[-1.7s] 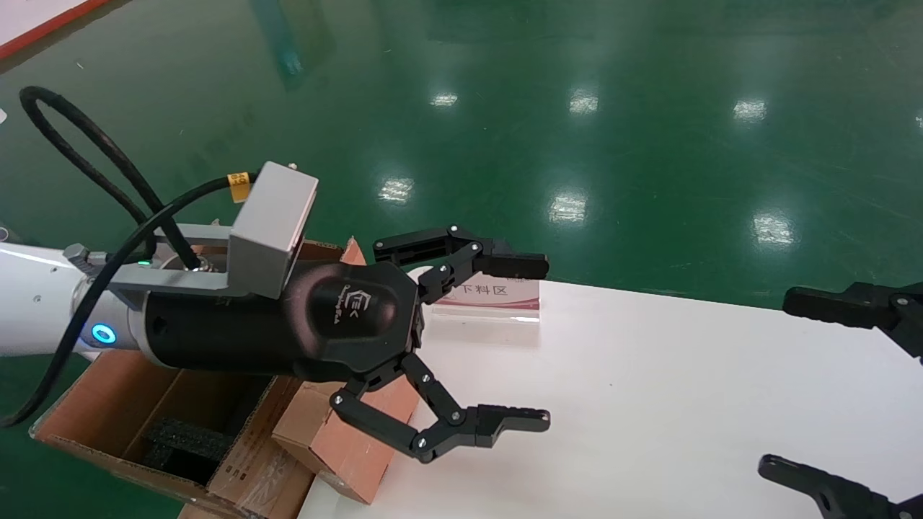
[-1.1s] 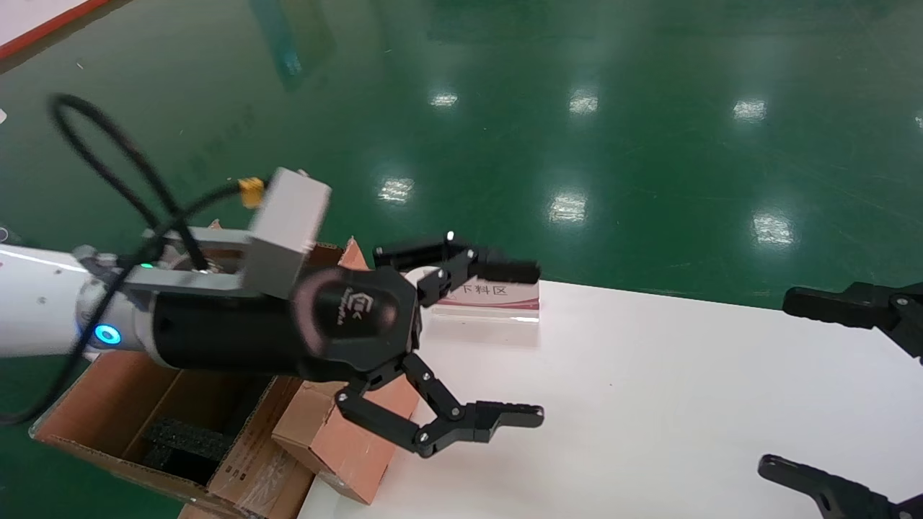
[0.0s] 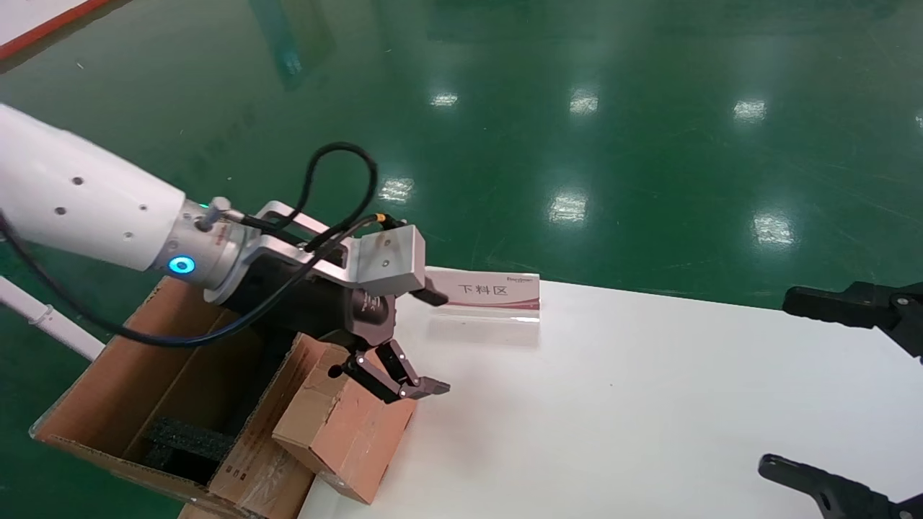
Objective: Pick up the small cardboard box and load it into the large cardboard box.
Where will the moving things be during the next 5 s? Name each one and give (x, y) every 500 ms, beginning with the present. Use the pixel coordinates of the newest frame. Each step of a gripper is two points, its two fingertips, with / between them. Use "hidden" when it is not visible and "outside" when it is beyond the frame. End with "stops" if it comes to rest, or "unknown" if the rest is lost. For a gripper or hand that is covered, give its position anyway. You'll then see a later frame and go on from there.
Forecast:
robot's left gripper: (441, 384)/(446, 314) (408, 363)/(404, 301) (371, 364)/(363, 304) (346, 386)/(339, 326) (341, 424)/(335, 362) (333, 440)/(328, 377) (329, 448)/(325, 386) (329, 447)/(327, 385) (329, 446)/(327, 384) (331, 443)/(328, 388) (333, 434)/(331, 401)
robot's right gripper: (769, 473)/(785, 299) (769, 473)/(785, 299) (769, 473)/(785, 299) (769, 473)/(785, 299) (769, 473)/(785, 299) (769, 473)/(785, 299) (769, 473)/(785, 299) (769, 473)/(785, 299) (769, 473)/(785, 299) (764, 464)/(780, 303) (746, 429)/(759, 320)

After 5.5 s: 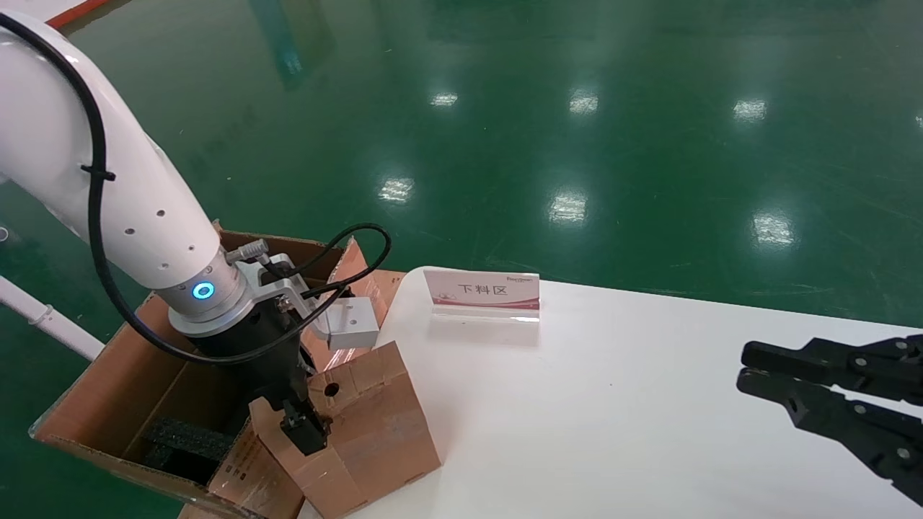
small cardboard box: (345, 427) (384, 357) (302, 210) (179, 224) (160, 314) (154, 344) (153, 349) (159, 342) (161, 337) stops
robot's left gripper: (339, 425)/(339, 413) (368, 348)/(368, 343) (280, 215)/(279, 211) (177, 239)/(175, 236) (160, 307)/(158, 304) (153, 337)/(151, 335) (149, 340)/(147, 338) (153, 332)/(150, 330) (153, 327)/(150, 325) (154, 318)/(151, 316) (158, 317)/(155, 316)
robot's right gripper: (737, 389)/(742, 348) (737, 379)/(739, 358) (739, 403)/(747, 338) (753, 445)/(768, 311) (767, 469)/(783, 300) stops

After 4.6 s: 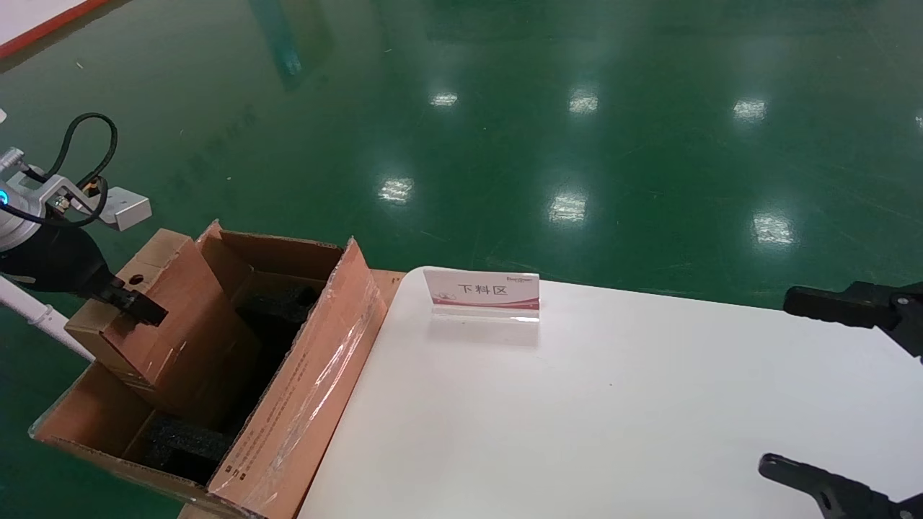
small cardboard box: (166, 332) (168, 334) (170, 340) (173, 350) (175, 356) (178, 360) (198, 374) (223, 391) (242, 405) stops
robot's left gripper: (155, 317)/(152, 315) (158, 318)/(155, 317) (157, 325)/(155, 324) (159, 339)/(157, 337) (161, 347)/(159, 346) (163, 348)/(156, 344) (171, 351)/(147, 339) (201, 344)/(165, 320) (274, 335)/(248, 297) (315, 344)/(301, 297) (352, 348)/(341, 296)

